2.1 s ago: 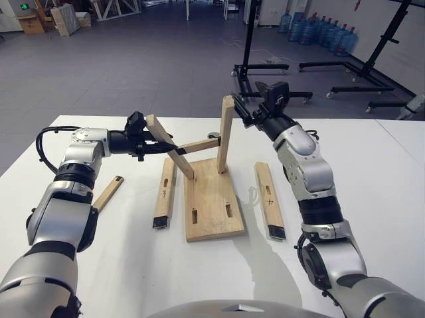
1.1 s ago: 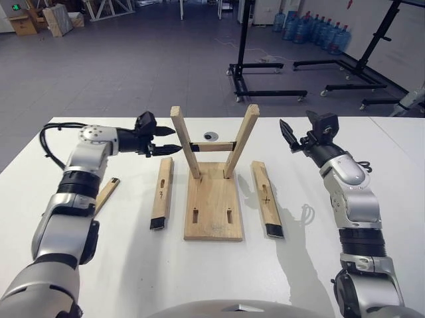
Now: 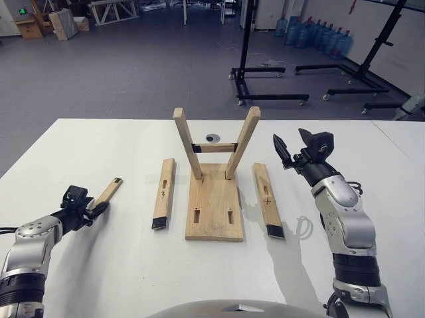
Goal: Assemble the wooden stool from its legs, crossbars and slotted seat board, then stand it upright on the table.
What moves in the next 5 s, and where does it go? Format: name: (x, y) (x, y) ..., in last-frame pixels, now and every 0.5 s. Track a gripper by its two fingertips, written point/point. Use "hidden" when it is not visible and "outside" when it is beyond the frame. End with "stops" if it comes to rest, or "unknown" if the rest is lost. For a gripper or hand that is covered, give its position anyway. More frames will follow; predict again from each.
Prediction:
short wooden crossbar: (104, 198) (128, 164) (174, 123) (201, 130) (213, 139) (224, 134) (255, 169) (276, 178) (283, 175) (280, 175) (278, 175)
left gripper: (94, 198)/(109, 203) (121, 168)/(132, 172) (163, 128)/(174, 136) (191, 132)/(200, 142) (204, 139)/(212, 150) (202, 140)/(211, 151) (176, 157)/(191, 166) (169, 155)/(186, 164) (168, 151)/(185, 160) (170, 153)/(187, 162) (170, 155)/(186, 163)
right gripper: (274, 134)/(299, 129) (257, 136)/(276, 132) (232, 135)/(242, 133) (228, 125)/(237, 125) (230, 120)/(238, 119) (244, 114)/(251, 113) (269, 148)/(276, 147) (287, 159)/(294, 157) (294, 157)/(301, 156) (290, 157)/(297, 156) (287, 159)/(295, 157)

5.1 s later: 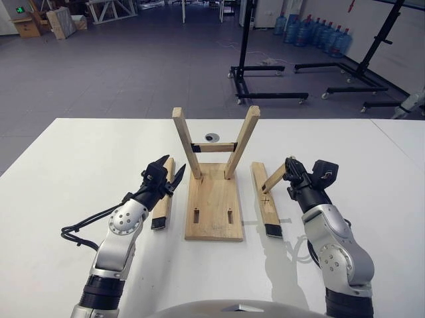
short wooden crossbar: (278, 176) (280, 174) (281, 173) (281, 173) (280, 173) (279, 174) (280, 175) (279, 176) (276, 176) (309, 133) (291, 120)
wooden leg marked 4: (266, 199) (269, 198) (272, 198) (274, 198) (274, 198) (274, 199) (274, 198) (274, 198) (272, 198) (286, 152) (243, 137)
left gripper: (169, 155)/(186, 164) (169, 156)/(186, 164) (169, 156)/(186, 165) (167, 156)/(184, 164) (164, 155)/(180, 163) (167, 156)/(183, 164) (166, 157)/(183, 165) (167, 164)/(183, 172) (170, 168)/(187, 176) (176, 160)/(192, 166) (190, 149)/(198, 161)
right gripper: (286, 159)/(294, 158) (281, 168)/(290, 166) (276, 176)/(286, 175) (279, 160)/(291, 159) (286, 128)/(301, 127) (275, 129)/(291, 127) (294, 115)/(310, 115) (286, 163)/(305, 162) (268, 208)/(287, 205) (279, 170)/(298, 170) (254, 173)/(266, 164)

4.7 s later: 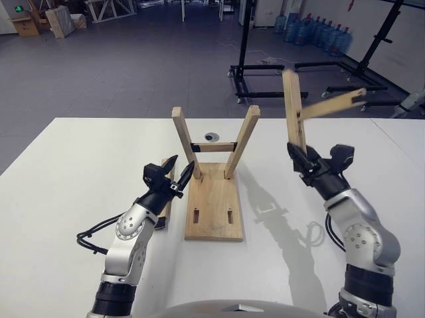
wooden stool seat with two legs and crossbar: (214, 180) (214, 180) (214, 180) (214, 180) (214, 180) (214, 180) (214, 180) (214, 180) (216, 173) (217, 166) (219, 161)
short wooden crossbar: (331, 105) (264, 131) (246, 147) (245, 150) (214, 148) (210, 155) (214, 163) (218, 172) (220, 173) stops
wooden leg marked 4: (296, 121) (208, 148) (199, 169) (198, 170) (176, 163) (174, 166) (179, 170) (183, 175) (185, 174) (186, 171) (188, 170)
left gripper: (178, 155)/(195, 160) (197, 144)/(200, 161) (195, 140)/(195, 151) (192, 144)/(194, 153) (172, 139)/(175, 147) (173, 142)/(176, 151) (180, 148)/(182, 158) (187, 154)/(189, 166) (186, 155)/(190, 171) (183, 156)/(190, 176) (172, 161)/(185, 177)
right gripper: (288, 142)/(306, 145) (231, 193)/(240, 177) (222, 208)/(230, 189) (221, 207)/(228, 188) (249, 198)/(254, 181) (256, 198)/(262, 182) (256, 202)/(264, 187) (256, 205)/(265, 191) stops

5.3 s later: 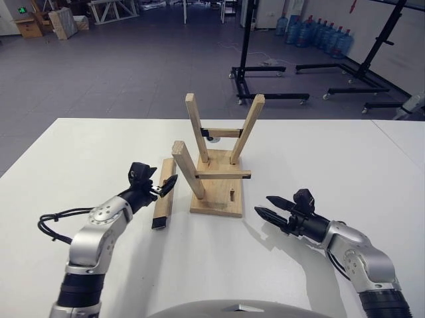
wooden leg marked 3: (164, 193) (161, 194) (147, 188) (146, 188) (146, 188) (147, 188) (149, 178) (158, 127) (167, 76) (190, 91) (216, 121)
left gripper: (157, 168)/(178, 174) (153, 191)/(173, 192) (140, 184)/(155, 184) (133, 176)/(149, 175) (132, 177)/(149, 177) (137, 185)/(154, 185) (141, 183)/(159, 184) (148, 145)/(166, 147) (155, 107)/(173, 111) (170, 120)/(186, 129) (188, 146)/(202, 160)
right gripper: (254, 207)/(266, 197) (250, 207)/(263, 199) (248, 199)/(263, 191) (249, 198)/(263, 191) (247, 200)/(261, 192) (242, 202)/(257, 194) (243, 197)/(257, 189) (266, 160)/(273, 152) (288, 123)/(288, 115) (276, 119)/(273, 111) (256, 123)/(251, 114)

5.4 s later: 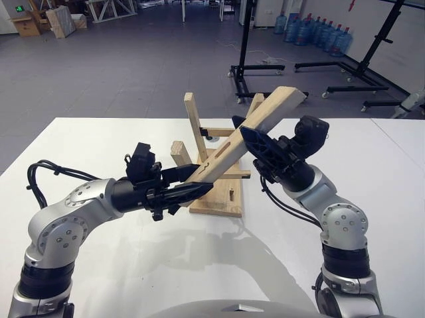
wooden stool seat with two legs and crossbar: (219, 162) (220, 161) (220, 161) (219, 160) (218, 159) (217, 158) (216, 156) (216, 156) (217, 156) (209, 156) (206, 157)
short wooden crossbar: (222, 175) (223, 174) (222, 173) (219, 173) (218, 172) (217, 170) (216, 169) (215, 168) (214, 166) (205, 167) (203, 169)
wooden leg marked 4: (188, 171) (188, 169) (188, 168) (185, 167) (184, 166) (184, 164) (183, 163) (183, 163) (184, 160) (173, 161) (169, 162)
wooden leg marked 3: (236, 146) (272, 127) (286, 129) (268, 162) (260, 168) (255, 168) (250, 167) (247, 168) (246, 168) (238, 168) (235, 170)
left gripper: (202, 167)/(214, 185) (196, 163)/(205, 179) (187, 153)/(194, 168) (175, 135)/(182, 149) (174, 130)/(183, 144) (176, 129)/(186, 143) (180, 128)/(191, 142) (190, 123)/(204, 139) (203, 115)/(224, 131) (217, 118)/(237, 134) (215, 130)/(231, 151)
right gripper: (240, 127)/(232, 117) (274, 110)/(271, 102) (287, 115)/(286, 108) (266, 152)/(266, 143) (256, 162)/(257, 151) (250, 165)/(250, 152) (243, 168)/(243, 154) (237, 171)/(240, 156) (236, 170)/(239, 156) (228, 171)/(231, 156) (225, 173)/(228, 157)

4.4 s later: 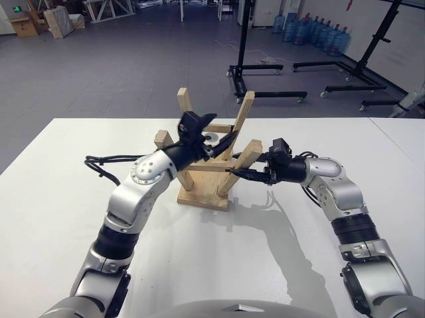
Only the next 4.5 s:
wooden stool seat with two legs and crossbar: (210, 156) (207, 156) (205, 159) (201, 163) (200, 161) stops
short wooden crossbar: (206, 167) (203, 168) (201, 173) (197, 178) (196, 175) stops
wooden leg marked 4: (174, 160) (170, 162) (167, 164) (163, 170) (162, 167) (161, 164) (159, 163) (159, 163) (161, 163) (163, 162)
wooden leg marked 3: (239, 168) (236, 169) (234, 172) (231, 176) (229, 174) stops
left gripper: (217, 115)/(238, 131) (215, 129)/(232, 150) (214, 133)/(230, 156) (211, 135)/(224, 159) (136, 92)/(156, 100) (62, 48)/(88, 42) (84, 91)/(108, 85) (124, 122)/(144, 118) (126, 113)/(147, 110) (127, 111)/(150, 109)
right gripper: (229, 170)/(232, 156) (226, 172)/(228, 156) (224, 176)/(227, 160) (221, 180)/(224, 164) (219, 178)/(223, 162) (217, 176)/(221, 160) (216, 175)/(219, 160) (215, 176)/(218, 160) (217, 176)/(220, 160) (218, 176)/(222, 160)

